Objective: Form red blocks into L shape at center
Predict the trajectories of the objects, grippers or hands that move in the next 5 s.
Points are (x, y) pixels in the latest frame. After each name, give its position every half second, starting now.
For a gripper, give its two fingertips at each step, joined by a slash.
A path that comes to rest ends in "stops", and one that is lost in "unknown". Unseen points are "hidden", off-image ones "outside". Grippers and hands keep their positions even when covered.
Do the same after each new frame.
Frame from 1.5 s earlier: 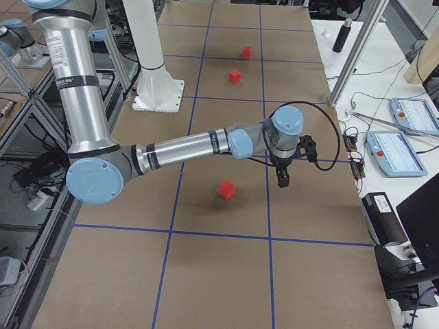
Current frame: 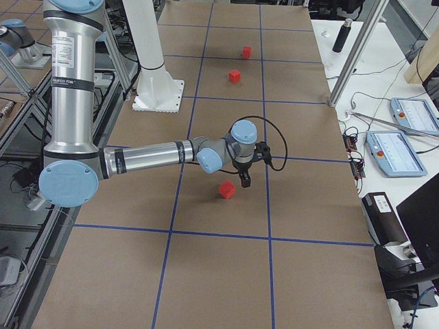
red cube: (227, 189) (227, 189) (227, 189) (227, 189) (227, 190) (229, 185) (237, 171) (247, 151) (253, 126) (245, 104) (242, 94)
robot's right gripper: (238, 166)/(244, 184) (226, 168)/(234, 183) (224, 172)/(233, 185) (223, 175)/(234, 187) (221, 180)/(233, 193) (221, 185)/(231, 196) (227, 172)/(233, 181) (246, 147)/(249, 156) (250, 121)/(250, 130) (245, 98)/(244, 106) (241, 86)/(239, 93)

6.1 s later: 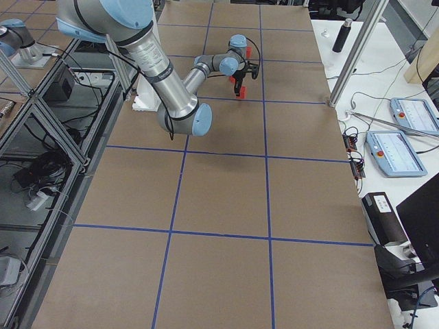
robot's left gripper: outside outside outside outside outside (245, 2)/(248, 5) (238, 31)/(245, 35) (230, 54)/(239, 59) (228, 64)/(236, 70) (229, 68)/(237, 75) (229, 70)/(237, 77)
robot's right gripper: (239, 89)/(238, 95) (237, 92)/(236, 98) (236, 92)/(235, 98) (236, 93)/(235, 99) (235, 93)/(235, 100) (239, 84)/(238, 95) (242, 95)/(241, 107) (244, 105)/(243, 118) stops

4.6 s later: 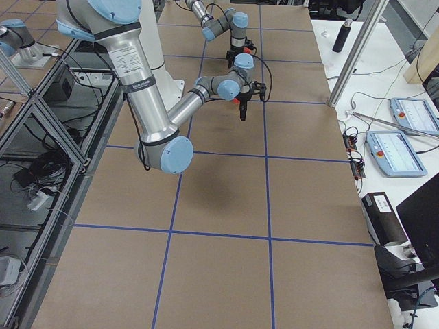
red cube: hidden hidden hidden hidden hidden (254, 86) (254, 90) (253, 95) (250, 96) stops
robot's left gripper: (229, 69)/(237, 76) (229, 71)/(237, 78) (231, 73)/(238, 79) (235, 74)/(240, 78) (245, 75)/(247, 79) (255, 83)/(255, 89) (258, 89)/(258, 95) (256, 92)/(256, 98) (251, 95)/(250, 101) stops

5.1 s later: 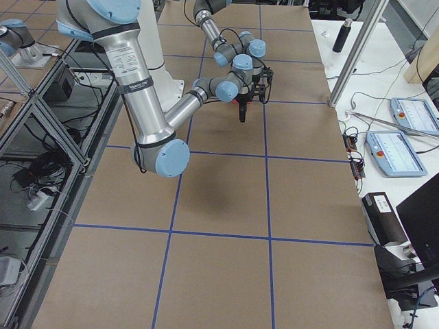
robot's left gripper: (249, 96)/(249, 101) (248, 96)/(248, 102) (248, 96)/(248, 101) (247, 96)/(247, 101) (247, 95)/(247, 101) (247, 95)/(247, 101) (247, 91)/(247, 101) (245, 80)/(245, 89) (245, 56)/(245, 63) (249, 39)/(245, 47) (248, 41)/(243, 49)

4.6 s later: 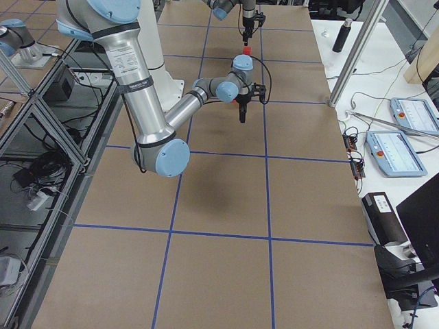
red cube: (246, 52) (246, 52) (246, 52) (246, 52) (247, 51) (249, 47) (252, 46) hidden hidden hidden hidden
robot's left gripper: (248, 39)/(244, 46) (248, 42)/(244, 50) (248, 45)/(244, 53) (247, 47)/(243, 55) (247, 49)/(244, 56) (250, 44)/(248, 49) (251, 43)/(253, 47) (247, 61)/(254, 65) (240, 75)/(248, 78) (243, 82)/(251, 83) (242, 85)/(250, 86)

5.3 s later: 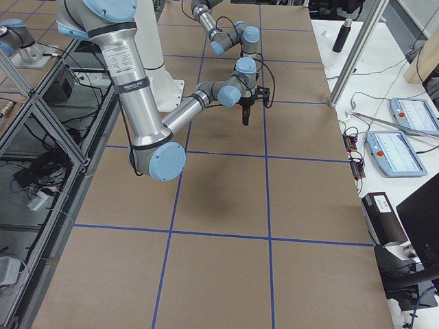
robot's left gripper: (240, 87)/(248, 88) (239, 88)/(248, 89) (240, 89)/(248, 89) (239, 89)/(248, 90) (239, 89)/(248, 90) (238, 90)/(248, 90) (236, 88)/(250, 90) (237, 79)/(252, 81) (233, 48)/(246, 52) (241, 18)/(249, 23) outside/(252, 2)
robot's right gripper: (247, 110)/(246, 124) (247, 112)/(246, 126) (247, 112)/(246, 126) (247, 112)/(246, 126) (247, 112)/(246, 126) (247, 112)/(246, 126) (247, 112)/(246, 126) (249, 113)/(248, 127) (257, 126)/(256, 142) (262, 152)/(263, 171) (262, 169)/(265, 191)

